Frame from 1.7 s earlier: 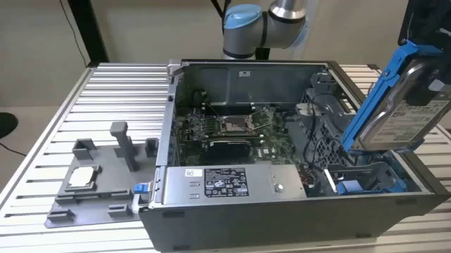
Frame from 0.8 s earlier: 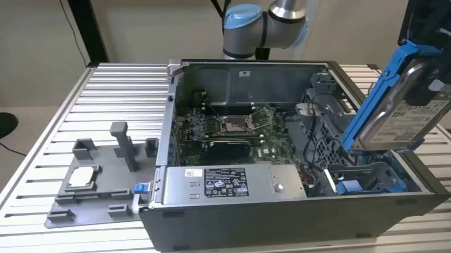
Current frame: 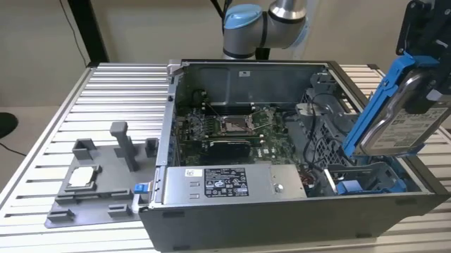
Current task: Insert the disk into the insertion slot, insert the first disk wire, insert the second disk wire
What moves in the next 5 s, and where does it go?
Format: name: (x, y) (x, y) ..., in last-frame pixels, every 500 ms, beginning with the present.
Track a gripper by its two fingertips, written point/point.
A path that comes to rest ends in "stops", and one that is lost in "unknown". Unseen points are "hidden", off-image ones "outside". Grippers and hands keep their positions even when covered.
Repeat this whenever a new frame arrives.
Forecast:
hard disk in blue caddy: (404, 108) (402, 112) (399, 116) (397, 120) (397, 121) (396, 122) (395, 123) (394, 125) (391, 129) (388, 134) (385, 137)
gripper: (407, 100)/(407, 100) (405, 107)/(405, 107) (403, 114)/(403, 114) (402, 114)/(402, 114) (401, 115)/(401, 115) (399, 118)/(399, 118) (399, 119)/(399, 119) (399, 119)/(399, 119) (397, 121)/(397, 121) (394, 127)/(394, 127) (390, 132)/(390, 132)

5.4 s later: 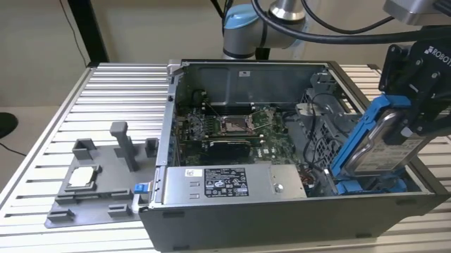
hard disk in blue caddy: (382, 140) (382, 141) (379, 145) (375, 152) (371, 159) (366, 166) (363, 172) (359, 177) (355, 183) stops
gripper: (387, 133)/(387, 133) (385, 133)/(385, 133) (384, 136)/(384, 136) (381, 140)/(381, 140) (378, 143)/(378, 143) (368, 117)/(401, 163) (368, 117)/(400, 163) (370, 118)/(402, 164) (371, 118)/(402, 162) (367, 115)/(395, 159) (365, 118)/(391, 162)

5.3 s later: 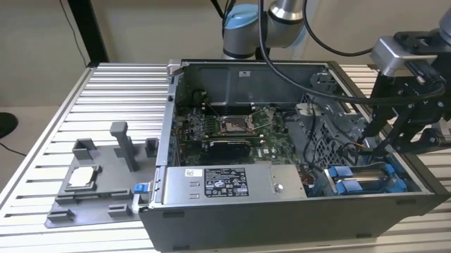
gripper: (364, 119)/(391, 163) (365, 120)/(391, 164) (364, 123)/(389, 167) (364, 125)/(389, 168) (362, 126)/(387, 169) (361, 127)/(385, 170) (360, 126)/(383, 169) (365, 145)/(370, 154) (367, 150)/(367, 150) stops

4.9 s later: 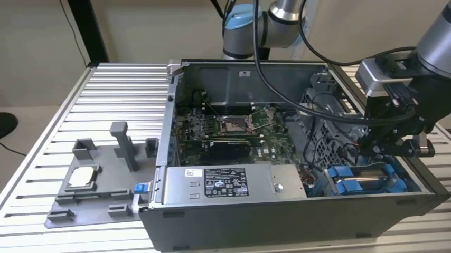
disk wire with black connector: (353, 150) (357, 151) (362, 153) (364, 154) stops
gripper: (367, 150)/(367, 150) (368, 152)/(368, 152) (372, 159)/(372, 159) (374, 160)/(374, 160) stops

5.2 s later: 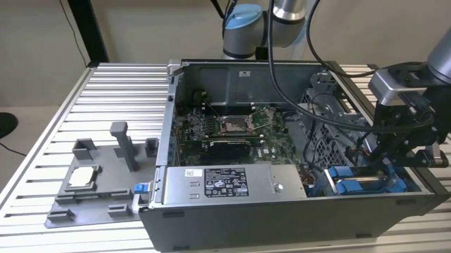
gripper: (375, 162)/(375, 162) (375, 162)/(375, 162) (375, 162)/(375, 162) (375, 162)/(375, 162) (375, 162)/(375, 162) (374, 163)/(374, 163) (374, 164)/(374, 164) (373, 165)/(373, 165) (372, 165)/(372, 165) (372, 165)/(372, 165) (369, 137)/(394, 179)

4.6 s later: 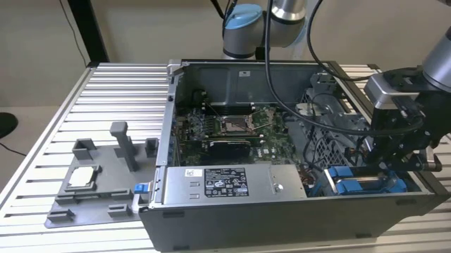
gripper: (372, 165)/(372, 165) (370, 135)/(395, 177) (376, 128)/(403, 170) (385, 126)/(413, 168) (386, 126)/(415, 167) (385, 126)/(413, 167) (383, 125)/(410, 166) (382, 124)/(408, 163) (380, 122)/(405, 160) (387, 144)/(387, 144) (387, 144)/(387, 144)

